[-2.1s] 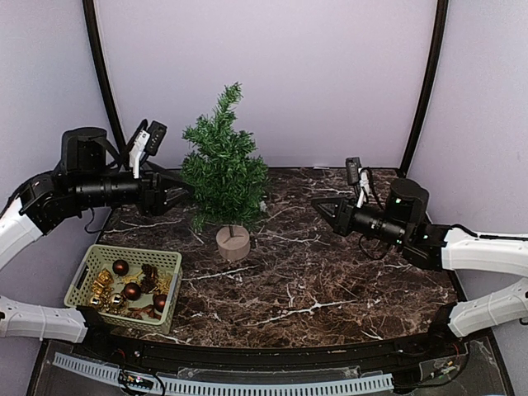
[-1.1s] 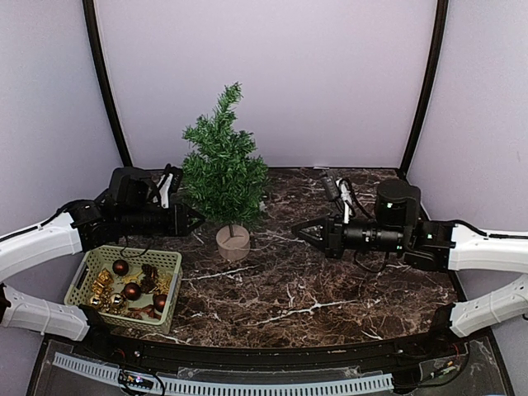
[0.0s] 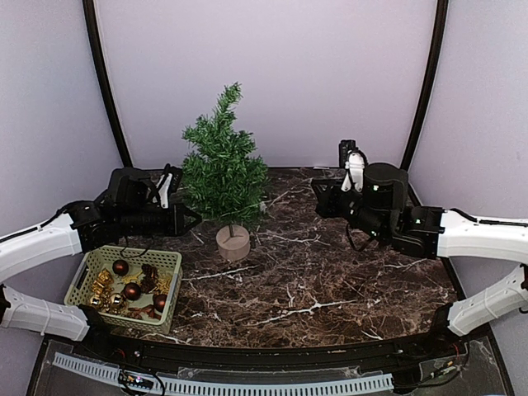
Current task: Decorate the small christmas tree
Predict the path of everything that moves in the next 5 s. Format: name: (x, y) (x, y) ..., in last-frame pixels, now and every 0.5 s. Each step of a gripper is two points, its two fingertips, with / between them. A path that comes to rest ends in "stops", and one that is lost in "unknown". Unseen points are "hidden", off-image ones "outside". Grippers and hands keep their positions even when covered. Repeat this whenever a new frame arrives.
thin wire string lights: (280, 203) (280, 217) (280, 215) (279, 220) (277, 221) (276, 219) (276, 219) (275, 219) (275, 219) (273, 219) (270, 217)
robot's left gripper: (199, 219)/(199, 219) (197, 215)/(198, 215) (198, 214)/(198, 214) (197, 213)/(197, 213) (188, 211)/(201, 210) (207, 221)/(220, 221) (231, 240)/(249, 234) (236, 236)/(247, 231) (233, 230)/(244, 225) (229, 231)/(230, 231) (207, 231)/(208, 231)
robot's right gripper: (313, 183)/(313, 183) (310, 212)/(311, 212) (311, 200)/(311, 200) (303, 218)/(303, 218) (300, 219)/(301, 219) (293, 214)/(294, 214) (293, 212)/(294, 212) (293, 211)/(294, 211) (291, 213)/(291, 213) (287, 214)/(287, 215) (286, 209)/(286, 209)

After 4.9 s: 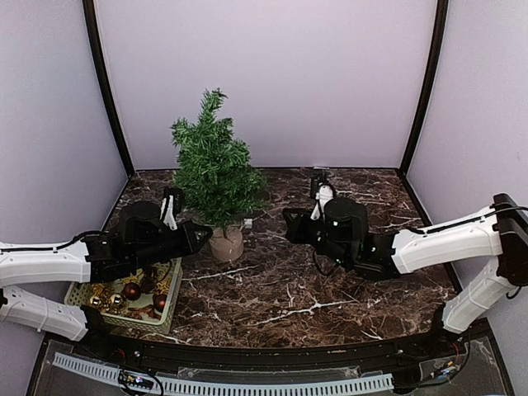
thin wire string lights: (271, 218) (266, 208) (258, 203) (256, 210) (257, 218) stops
robot's left gripper: (209, 231)/(210, 231) (201, 237)/(201, 237) (195, 234)/(195, 234) (194, 228)/(194, 228) (194, 227)/(195, 227) (194, 228)/(195, 228) (194, 228)/(195, 228) (194, 227)/(194, 227) (195, 228)/(195, 228) (195, 228)/(196, 228) (188, 226)/(189, 226)
robot's right gripper: (284, 211)/(285, 211) (285, 194)/(285, 194) (274, 175)/(275, 175) (263, 205)/(282, 199) (245, 271)/(264, 254) (253, 282)/(272, 270) (276, 264)/(292, 259) (234, 261)/(249, 254) (219, 263)/(230, 257) (218, 259)/(222, 257) (265, 253)/(265, 253)

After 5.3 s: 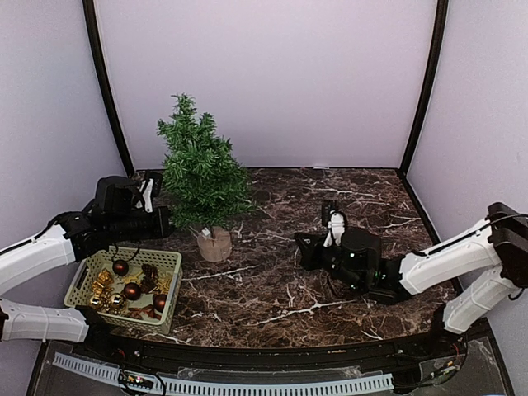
thin wire string lights: (257, 217) (271, 213) (264, 204) (258, 198) (259, 211) (258, 225) (259, 198) (260, 177) (260, 163) (259, 165) (255, 181)
robot's left gripper: (181, 219)/(182, 219) (176, 217)/(177, 217) (177, 217)/(177, 217) (175, 216)/(177, 216) (156, 212)/(169, 211) (163, 218)/(172, 216) (172, 224)/(178, 222) (174, 224)/(174, 224) (172, 223)/(172, 223) (170, 222)/(170, 222) (168, 220)/(168, 220)
robot's right gripper: (297, 234)/(297, 234) (334, 204)/(335, 204) (306, 186)/(307, 185) (284, 177)/(285, 176) (291, 181)/(292, 180) (282, 216)/(283, 216) (290, 181)/(290, 181) (296, 142)/(296, 142) (305, 118)/(305, 118) (305, 108)/(305, 108) (303, 140)/(303, 140)

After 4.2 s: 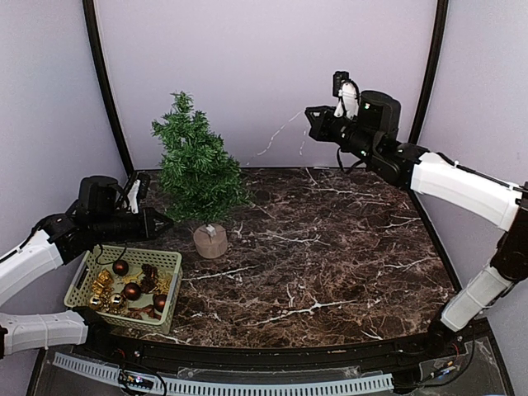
small green christmas tree: (200, 176) (201, 172) stops
thin wire string lights: (261, 157) (257, 172) (253, 188) (249, 198) (247, 202) (247, 200) (247, 181) (248, 167) (248, 168) (247, 178) (246, 189)
robot's left gripper: (171, 223)/(172, 222) (169, 221)/(169, 221) (166, 213)/(167, 213) (160, 193)/(166, 192) (155, 205)/(166, 202) (186, 220)/(197, 217) (194, 218)/(196, 218) (191, 219)/(192, 219) (187, 219)/(187, 218) stops
robot's right gripper: (307, 111)/(307, 111) (304, 111)/(305, 111) (305, 168)/(305, 168) (287, 193)/(287, 193) (286, 200)/(286, 200) (288, 193)/(288, 193) (295, 162)/(295, 162) (299, 122)/(299, 122) (311, 148)/(312, 148) (297, 157)/(297, 158) (300, 179)/(301, 179)

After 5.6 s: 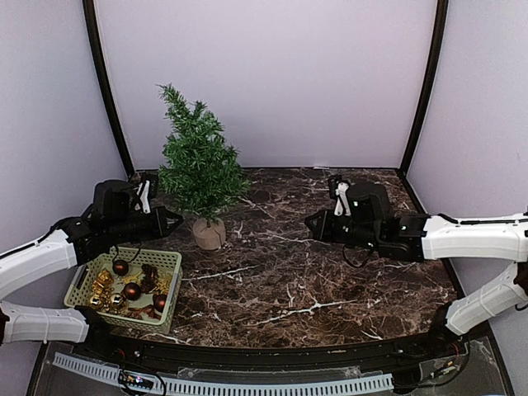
thin wire string lights: (246, 206) (243, 209) (241, 201) (239, 179) (237, 181) (236, 198) (234, 201) (234, 202) (233, 202) (234, 202) (241, 198)
robot's left gripper: (180, 219)/(181, 219) (173, 215)/(174, 215) (160, 204)/(172, 202) (170, 213)/(182, 209) (179, 215)/(182, 214) (177, 212)/(177, 212) (164, 204)/(169, 203) (127, 154)/(145, 152) (162, 115)/(179, 112) (177, 99)/(185, 98) (199, 98)/(200, 98)
robot's right gripper: (307, 221)/(307, 221) (300, 232)/(300, 232) (297, 197)/(297, 197) (296, 153)/(297, 153) (289, 162)/(290, 162) (291, 199)/(291, 199) (286, 205)/(286, 205) (279, 206)/(279, 206) (280, 203)/(281, 203) (280, 203)/(281, 203) (287, 191)/(287, 191)

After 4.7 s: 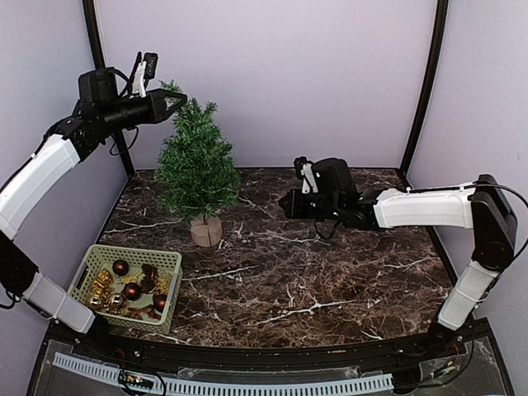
small green christmas tree: (198, 166) (215, 165) (228, 171) (233, 179) (233, 179) (233, 179) (233, 179) (233, 179) (230, 175) (228, 172) (226, 172)
thin wire string lights: (234, 202) (248, 195) (258, 199) (260, 208) (258, 210) (257, 211) (257, 211) (256, 210) (249, 203) (243, 196) (239, 187)
robot's left gripper: (186, 99)/(187, 99) (208, 96)/(209, 96) (223, 100)/(223, 100) (230, 108)/(230, 108) (203, 105)/(214, 108) (162, 201)/(179, 197) (186, 231)/(197, 222) (197, 238)/(201, 236) (192, 225)/(192, 225) (177, 202)/(187, 201) (165, 200)/(176, 200)
robot's right gripper: (281, 202)/(281, 202) (298, 179)/(298, 180) (307, 178)/(307, 178) (301, 194)/(301, 194) (293, 204)/(293, 204) (292, 203)/(292, 203) (292, 203)/(292, 203) (290, 201)/(291, 201) (287, 194)/(287, 194) (277, 183)/(277, 183) (274, 175)/(274, 175)

